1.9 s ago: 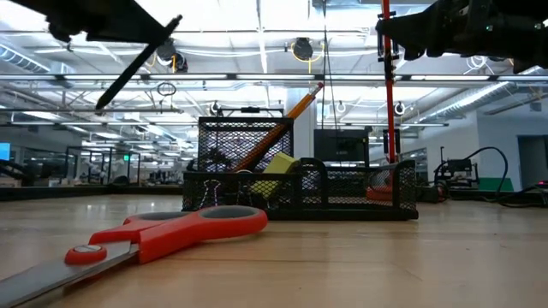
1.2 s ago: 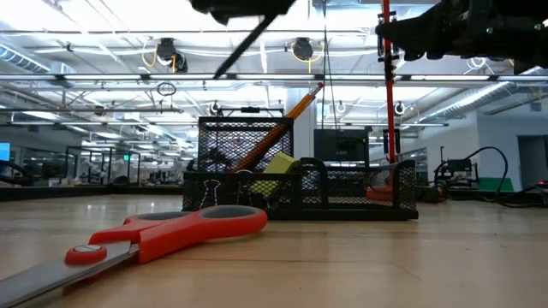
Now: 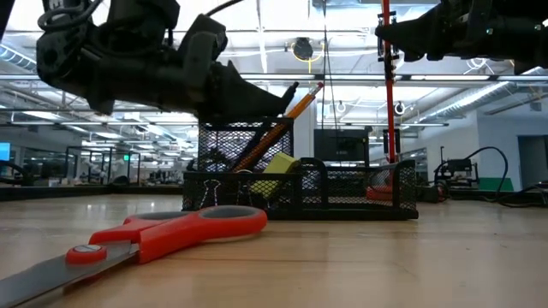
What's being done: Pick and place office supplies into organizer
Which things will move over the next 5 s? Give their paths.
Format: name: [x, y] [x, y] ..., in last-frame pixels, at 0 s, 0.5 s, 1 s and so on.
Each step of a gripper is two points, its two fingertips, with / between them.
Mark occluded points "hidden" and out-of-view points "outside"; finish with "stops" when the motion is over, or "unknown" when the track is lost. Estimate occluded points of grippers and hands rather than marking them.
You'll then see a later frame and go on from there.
black pen: [257, 131] [258, 134] [250, 147] stops
red-handled scissors: [128, 250] [128, 250] [128, 250] [128, 250] [128, 250] [128, 250] [127, 247] [125, 245] [132, 225] [155, 184] [227, 85]
robot's left gripper: [284, 109]/[284, 108] [285, 114]/[286, 112] [280, 99]/[283, 91] [253, 38]/[255, 28] [244, 45]/[244, 44] [221, 173]/[225, 157] [186, 190]/[189, 182] [172, 233]/[173, 232] [179, 270]/[179, 271] [242, 204]/[241, 204] outside

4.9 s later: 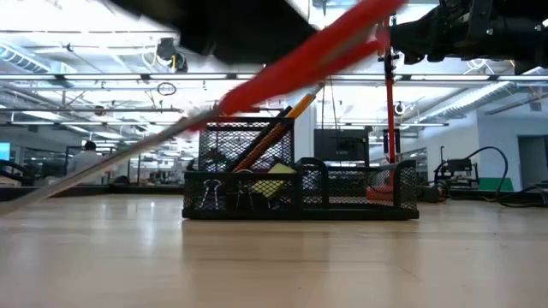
red-handled scissors: [214, 106] [277, 2] [283, 58] [261, 104] [251, 113] [254, 116] stops
robot's left gripper: [342, 56]/[343, 55] outside [292, 30]/[293, 30] [273, 67]/[273, 67] [267, 77]/[267, 77] [278, 73]/[278, 73] [301, 49]/[301, 49] outside outside outside [164, 6]/[163, 6]
robot's right gripper: [376, 33]/[375, 33] [376, 32]/[376, 32] [376, 33]/[376, 33] [376, 32]/[376, 32] [376, 32]/[376, 32] [376, 32]/[376, 32] [376, 33]/[375, 34] [376, 34]/[375, 34] [386, 13]/[386, 13] [398, 25]/[397, 26] outside/[461, 15]

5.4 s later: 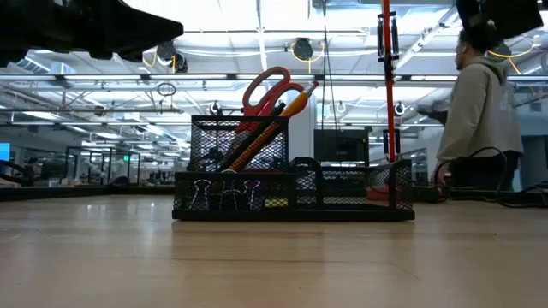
robot's left gripper: [182, 27]/[182, 27] [184, 29]/[183, 28] [184, 36]/[183, 35] [184, 39]/[182, 37] [184, 40]/[182, 39] [184, 40]/[182, 39] [184, 40]/[182, 39] [184, 40]/[182, 39] [184, 40]/[182, 39] [184, 40]/[182, 39] [183, 51]/[181, 50]
robot's right gripper: outside/[489, 7] outside outside outside outside outside outside outside outside outside outside

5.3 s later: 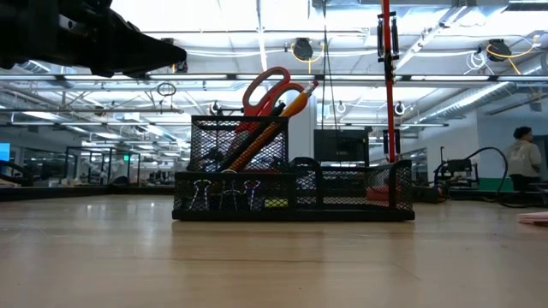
pink sticky note pad: [541, 219] [543, 219] [542, 218] [531, 213] [520, 209] [515, 207] [515, 210] [515, 216] [515, 222] [508, 216] [508, 216]
robot's right gripper: outside outside outside [542, 105]/[542, 105] [526, 114]/[515, 106] [502, 165]/[501, 165] [530, 211]/[530, 211] outside outside [529, 153]/[502, 157] outside/[497, 159]

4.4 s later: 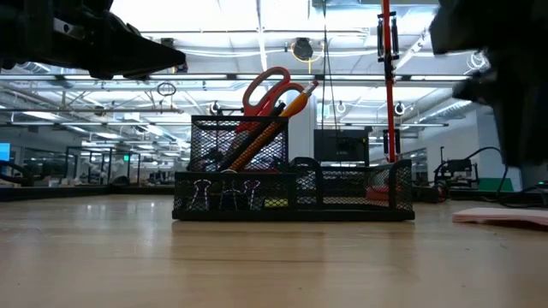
pink sticky note pad: [508, 216] [508, 216] [508, 216] [508, 216] [507, 222] [506, 212] [455, 200] [403, 189] [352, 177] [350, 190] [349, 201]
robot's left gripper: [185, 58]/[183, 57] [184, 64]/[182, 63] [187, 80]/[186, 79] [191, 85]/[189, 85] [193, 97]/[192, 96] stops
robot's right gripper: [528, 172]/[516, 173] outside/[500, 159] outside/[468, 166] outside/[475, 205] outside/[486, 246] outside/[531, 257] [464, 152]/[462, 152] [370, 129]/[368, 130] [356, 171]/[355, 171] [342, 180]/[337, 181] [337, 172]/[325, 176]

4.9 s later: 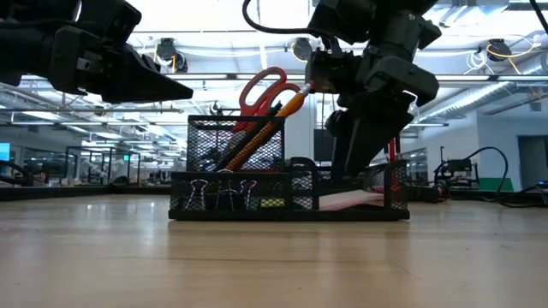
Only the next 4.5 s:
black pen: [240, 145] [241, 145] [241, 145] [241, 145] [241, 145] [245, 145] [249, 145] [254, 147] [261, 150] [261, 150]
red-handled scissors: [251, 120] [251, 121] [251, 121] [251, 121] [251, 120] [255, 120] [258, 119] [262, 120] [273, 124] [273, 124]
pink sticky note pad: [348, 201] [351, 201] [351, 201] [351, 201] [352, 201] [357, 202] [362, 202] stops
black mesh desk organizer: [284, 175] [285, 175] [285, 175] [285, 175] [286, 175] [291, 175] [296, 175] [301, 175] stops
robot's left gripper: [193, 94]/[191, 94] [192, 96]/[191, 95] [192, 95]/[191, 95] [193, 95]/[191, 95] [192, 67]/[190, 67] stops
robot's right gripper: [344, 176]/[331, 181] [332, 168]/[328, 169] [335, 182]/[334, 182] [342, 198]/[342, 198] [356, 206]/[356, 206] [337, 177]/[337, 177] [365, 186]/[365, 186] [353, 203]/[353, 203] [354, 203]/[354, 203] [359, 154]/[359, 154]

